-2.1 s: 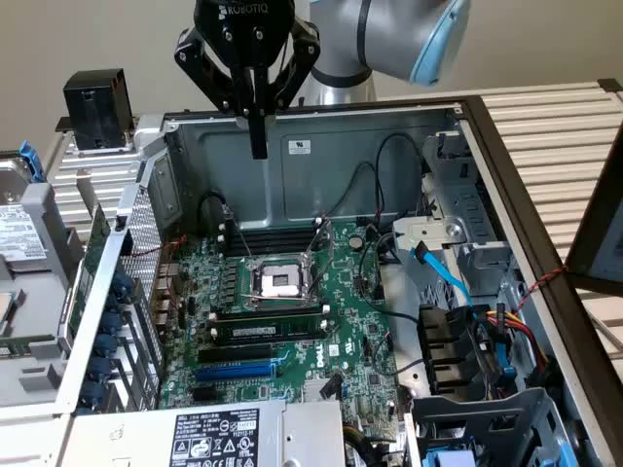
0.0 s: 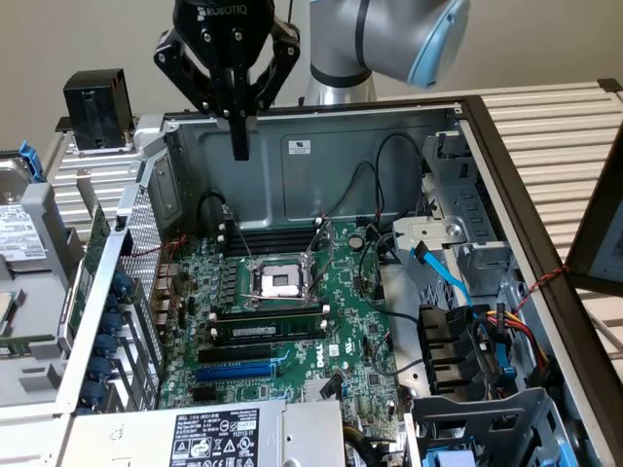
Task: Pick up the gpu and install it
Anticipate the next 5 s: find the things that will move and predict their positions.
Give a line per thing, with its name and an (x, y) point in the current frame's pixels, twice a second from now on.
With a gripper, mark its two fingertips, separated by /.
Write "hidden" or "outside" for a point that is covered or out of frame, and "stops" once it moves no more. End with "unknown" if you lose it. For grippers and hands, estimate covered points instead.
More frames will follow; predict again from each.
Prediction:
black Robotiq gripper: (237, 160)/(245, 160) (215, 161)/(222, 161) (192, 162)/(199, 162) (169, 164)/(176, 164) (145, 165)/(153, 165) (122, 167)/(129, 167) (99, 170)/(106, 169) (75, 172)/(83, 171) (52, 175)/(60, 174) (29, 177)/(37, 176) (12, 179)/(16, 177)

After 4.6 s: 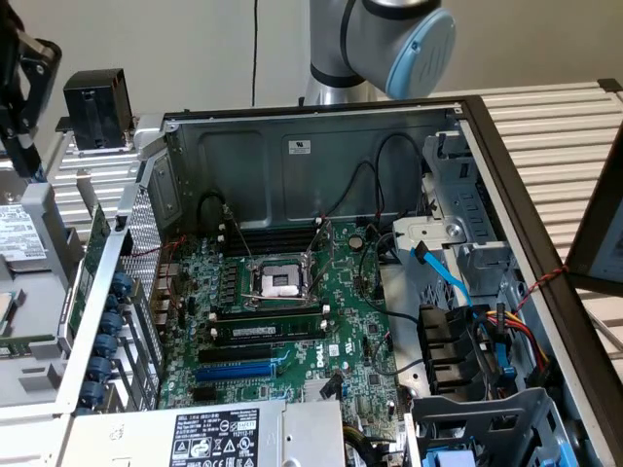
black Robotiq gripper: (24, 177)/(32, 176) (9, 179)/(12, 177) (0, 180)/(0, 178) (0, 181)/(0, 177) (0, 180)/(0, 176) (0, 179)/(0, 174) (0, 184)/(3, 180) (0, 191)/(6, 185) (0, 198)/(8, 192) (0, 202)/(11, 195) (0, 205)/(14, 198)

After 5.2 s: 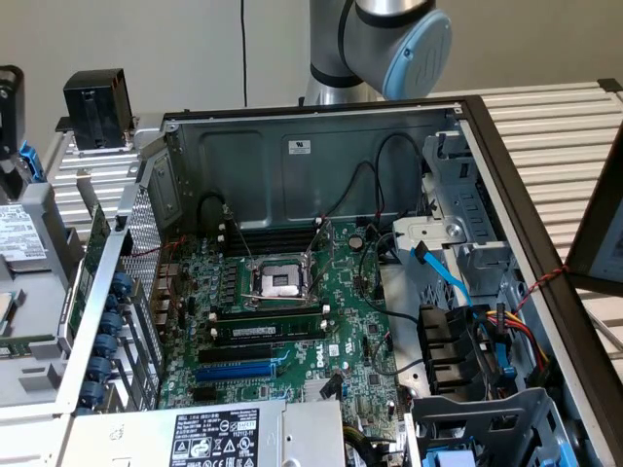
black Robotiq gripper: (0, 206)/(16, 198) (0, 211)/(20, 203) (0, 219)/(25, 212) (0, 228)/(30, 221) (7, 235)/(38, 228) (13, 242)/(47, 235) (19, 248)/(54, 241) (24, 251)/(58, 244) (29, 255)/(62, 247) (33, 260)/(65, 252) (35, 266)/(68, 258)

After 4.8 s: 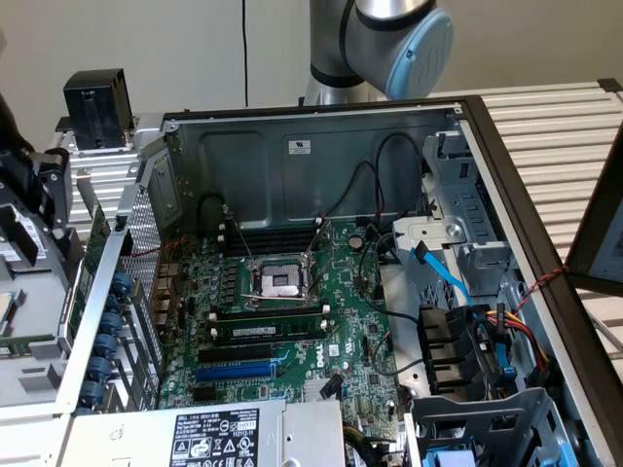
black Robotiq gripper: (34, 265)/(67, 256) (35, 269)/(69, 260) (39, 273)/(72, 265) (45, 278)/(77, 270) (48, 282)/(79, 273) (50, 285)/(81, 277) (53, 288)/(83, 280) (56, 290)/(85, 282) (59, 291)/(87, 284) stops

